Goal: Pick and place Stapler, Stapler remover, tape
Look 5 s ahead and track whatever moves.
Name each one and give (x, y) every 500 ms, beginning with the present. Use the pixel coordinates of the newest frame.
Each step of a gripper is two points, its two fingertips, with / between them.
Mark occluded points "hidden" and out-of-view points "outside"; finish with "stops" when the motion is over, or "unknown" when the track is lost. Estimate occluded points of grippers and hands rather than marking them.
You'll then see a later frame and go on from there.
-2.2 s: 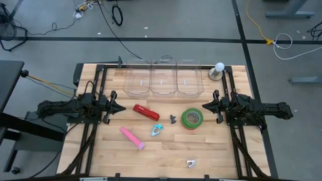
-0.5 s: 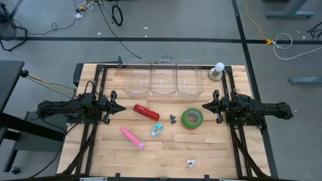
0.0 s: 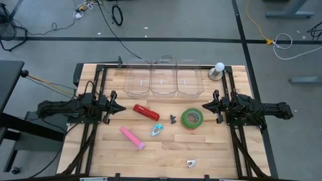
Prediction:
robot's right gripper: (202, 106)/(202, 106) (202, 106)/(202, 106) (203, 105)/(203, 105) (206, 101)/(206, 101) (213, 95)/(213, 95) (217, 88)/(217, 88) (223, 77)/(223, 77) (220, 78)/(220, 78) (207, 87)/(207, 87) (199, 95)/(199, 95) (193, 99)/(193, 99)

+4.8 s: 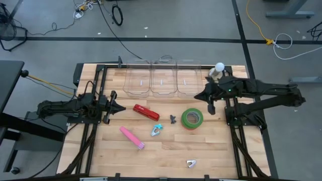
robot's right gripper: (194, 98)/(195, 97) (193, 102)/(193, 102) (194, 106)/(194, 104) (193, 113)/(192, 106) (192, 115)/(190, 107) (191, 115)/(189, 107) (190, 115)/(188, 107) (190, 116)/(188, 108) stops

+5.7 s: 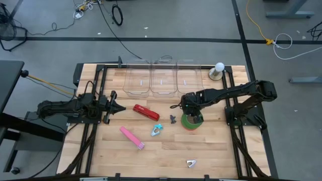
green tape roll: (191, 117) (186, 114) (183, 110) (184, 100) (190, 84) (192, 76) (189, 76) (189, 75) (189, 74) (189, 74) (187, 75)
robot's right gripper: (190, 113)/(189, 110) (186, 110)/(185, 107) (180, 102)/(180, 99) (182, 93)/(182, 90) (189, 77)/(189, 74) (193, 69)/(193, 66) (189, 70)/(190, 68) (189, 70)/(190, 67) (190, 68)/(191, 66) (190, 71)/(191, 66) (189, 71)/(192, 65)

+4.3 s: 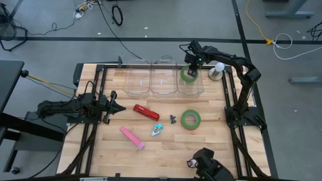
robot's right gripper: (190, 69)/(191, 66) (189, 71)/(192, 66) (190, 68)/(192, 62) (191, 65)/(193, 59) (182, 77)/(184, 70) (176, 94)/(176, 87) (175, 111)/(175, 104) (188, 114)/(187, 107) (192, 116)/(192, 108) (194, 117)/(195, 110) (193, 114)/(195, 107)

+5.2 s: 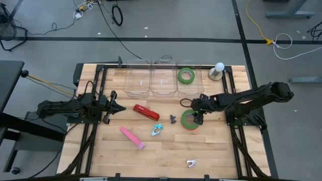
green tape roll: (191, 119) (191, 119) (191, 119) (191, 119) (190, 119) (189, 119) (187, 116) (181, 105) (184, 92) (191, 75) (194, 71)
robot's right gripper: (192, 115)/(194, 108) (192, 116)/(194, 109) (192, 116)/(194, 109) (192, 115)/(194, 108) (192, 114)/(193, 111) (192, 114)/(193, 111) (186, 111)/(187, 108) (181, 97)/(182, 94) (185, 85)/(186, 83) (194, 70)/(196, 68) (197, 66)/(199, 64)

